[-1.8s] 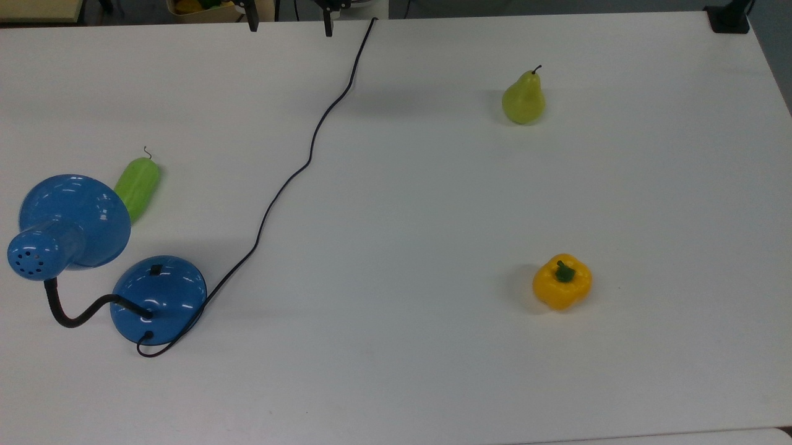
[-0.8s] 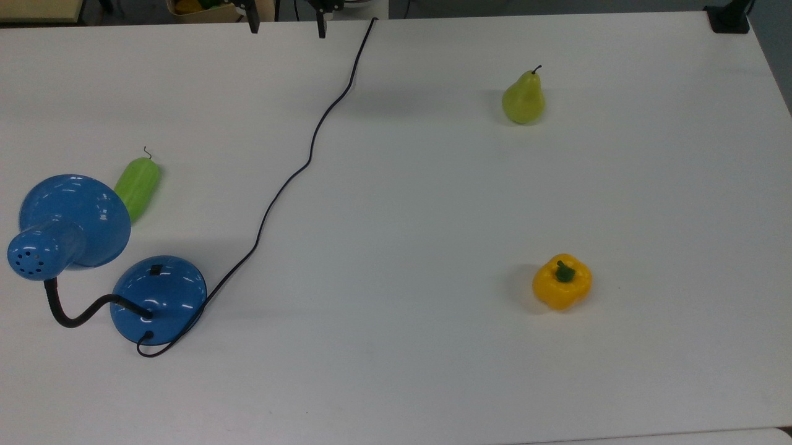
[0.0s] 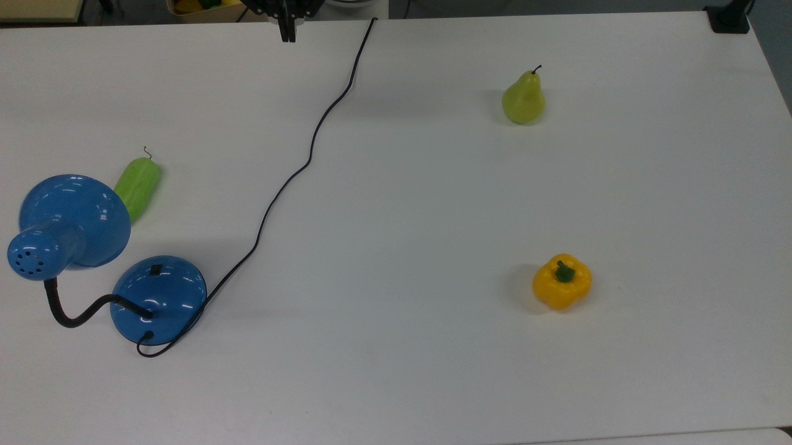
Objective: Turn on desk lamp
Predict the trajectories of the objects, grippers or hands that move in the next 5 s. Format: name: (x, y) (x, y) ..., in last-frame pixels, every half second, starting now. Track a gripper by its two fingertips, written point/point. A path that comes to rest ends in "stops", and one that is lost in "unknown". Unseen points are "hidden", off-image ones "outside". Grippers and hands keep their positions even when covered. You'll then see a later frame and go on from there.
blue desk lamp: (106, 258) (106, 258) (106, 258) (106, 258) (106, 258) (106, 258) (105, 259) (91, 263) (84, 265) stops
gripper: (286, 39)/(292, 40) (285, 44)/(286, 44) (248, 60)/(248, 60) (195, 88)/(196, 88) (179, 145)/(180, 145) (162, 202)/(162, 202) (154, 226)/(155, 226) (144, 243)/(144, 244) (143, 246)/(143, 246) (116, 225)/(117, 225) (106, 221)/(106, 221)

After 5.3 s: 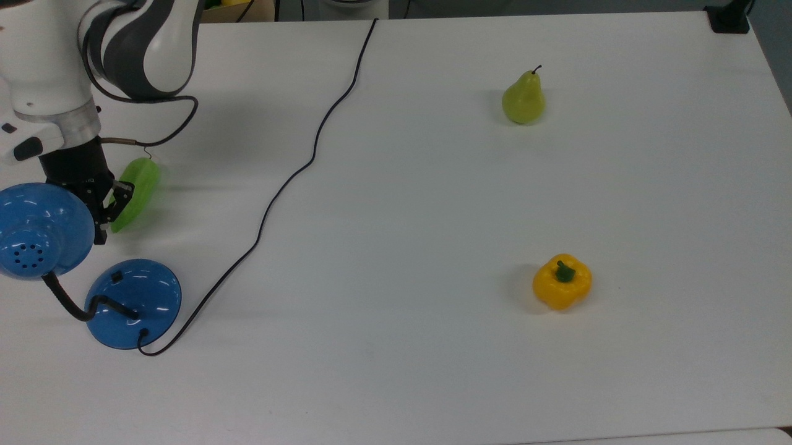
gripper: (101, 239)/(102, 239) (99, 261)/(100, 261) (108, 277)/(109, 277) (110, 280)/(110, 280) (110, 280)/(111, 280) (110, 280)/(111, 280) (110, 280)/(111, 280) (111, 280)/(112, 281) (118, 271)/(119, 271) (152, 230)/(153, 230) (175, 144)/(196, 142)

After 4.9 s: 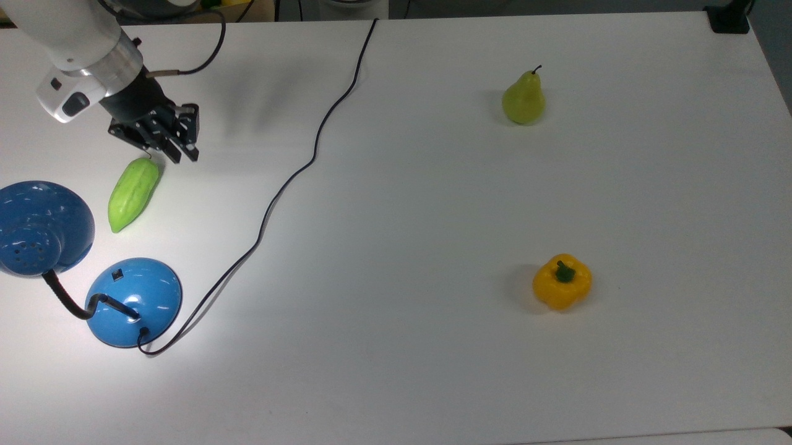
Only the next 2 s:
gripper: (181, 163)/(195, 161) (141, 54)/(198, 54) outside outside (252, 18)/(321, 21)

